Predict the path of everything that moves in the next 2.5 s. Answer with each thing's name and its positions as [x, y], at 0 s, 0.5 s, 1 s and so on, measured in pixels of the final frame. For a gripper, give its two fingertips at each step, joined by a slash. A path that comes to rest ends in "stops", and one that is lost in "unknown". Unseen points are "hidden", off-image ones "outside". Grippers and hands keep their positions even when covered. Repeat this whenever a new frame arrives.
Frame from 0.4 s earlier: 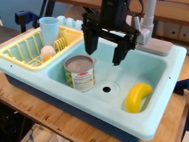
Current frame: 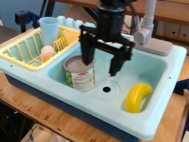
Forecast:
pineapple can with gray lid: [80, 73] [80, 73] [80, 73] [80, 73] [82, 72] [98, 68]
black robot gripper: [87, 65]/[112, 76] [73, 73]/[97, 85] [64, 75]/[88, 86] [55, 78]/[79, 89] [59, 77]/[81, 88] [84, 59]/[105, 69]

